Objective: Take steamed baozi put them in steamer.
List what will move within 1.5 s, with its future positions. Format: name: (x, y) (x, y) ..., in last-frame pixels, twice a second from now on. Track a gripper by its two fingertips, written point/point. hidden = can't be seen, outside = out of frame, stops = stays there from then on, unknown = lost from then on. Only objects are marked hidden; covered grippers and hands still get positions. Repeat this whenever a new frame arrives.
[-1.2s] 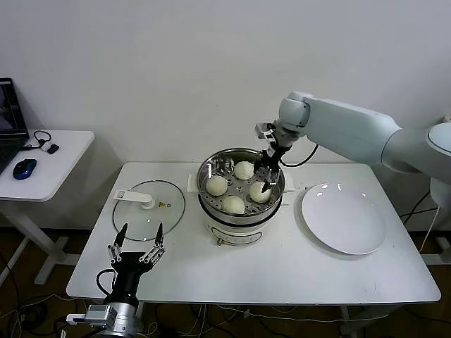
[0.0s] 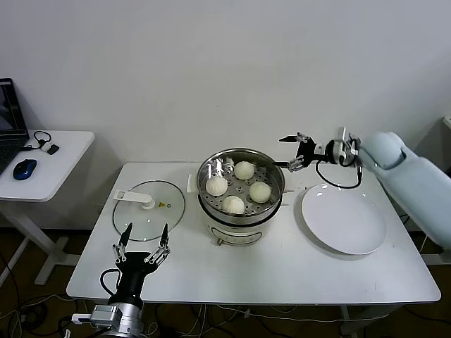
right gripper: (273, 163)/(279, 140) (287, 169)/(304, 151) (300, 192)/(325, 182) (304, 213)/(330, 206)

